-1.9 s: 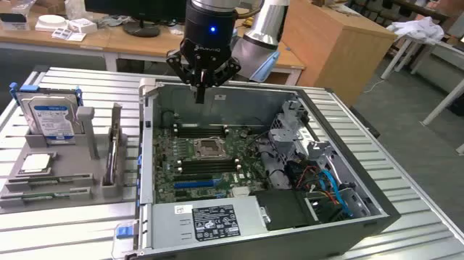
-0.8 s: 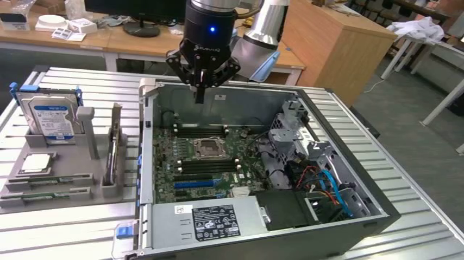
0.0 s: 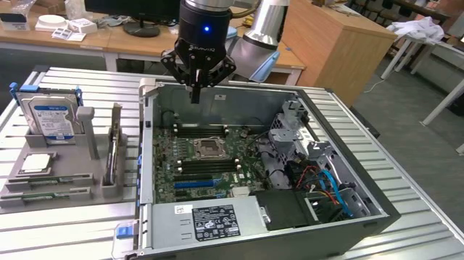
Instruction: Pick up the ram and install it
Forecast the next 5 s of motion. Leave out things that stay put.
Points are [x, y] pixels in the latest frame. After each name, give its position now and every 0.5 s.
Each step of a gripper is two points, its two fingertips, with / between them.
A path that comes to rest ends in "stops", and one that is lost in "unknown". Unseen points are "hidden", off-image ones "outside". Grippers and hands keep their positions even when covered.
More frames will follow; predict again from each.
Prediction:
black two-finger gripper: [193, 102]/[196, 102] [189, 102]/[192, 102] [185, 102]/[188, 102] [181, 102]/[184, 102] [176, 102]/[179, 102] [171, 102]/[175, 102] [167, 102]/[172, 102] [164, 103]/[168, 103] [161, 103]/[165, 103] [158, 103]/[162, 103] [155, 103]/[159, 103]

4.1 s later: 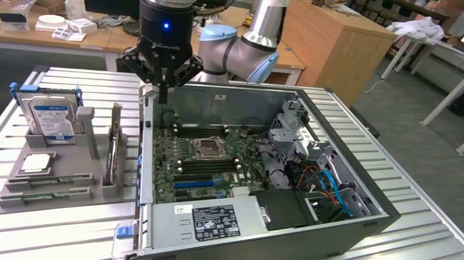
black two-finger gripper: [160, 103]/[165, 103] [157, 103]/[162, 103] [154, 103]/[159, 103] [151, 103]/[156, 103] [148, 103]/[153, 103] [145, 103]/[150, 103] [142, 103]/[147, 103] [139, 103]/[144, 103] [136, 103]/[141, 103] [134, 103]/[138, 103] [130, 103]/[134, 103]

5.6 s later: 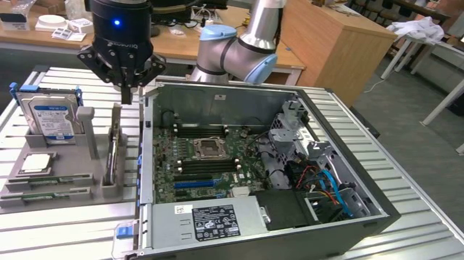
black two-finger gripper: [124, 103]/[128, 103] [118, 103]/[122, 103] [111, 103]/[116, 103] [106, 102]/[110, 102] [101, 102]/[105, 102] [96, 101]/[100, 101] [91, 101]/[95, 101] [86, 100]/[90, 100] [82, 100]/[86, 100] [78, 99]/[83, 99] [75, 99]/[79, 99]

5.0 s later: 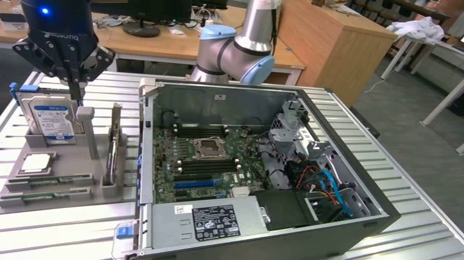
black two-finger gripper: [75, 99]/[79, 99] [71, 99]/[75, 99] [68, 98]/[72, 98] [64, 98]/[69, 98] [61, 98]/[65, 98] [57, 97]/[62, 97] [55, 97]/[59, 97] [52, 96]/[57, 96] stops

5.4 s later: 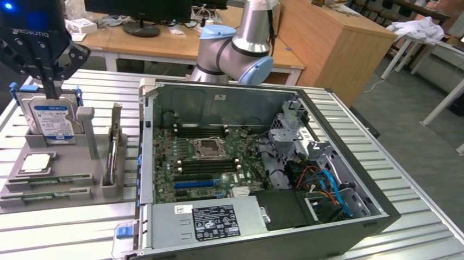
black two-finger gripper: [50, 98]/[54, 98] [48, 101]/[52, 101] [47, 103]/[51, 103] [46, 104]/[51, 104] [42, 104]/[47, 104] [38, 104]/[43, 104] stops

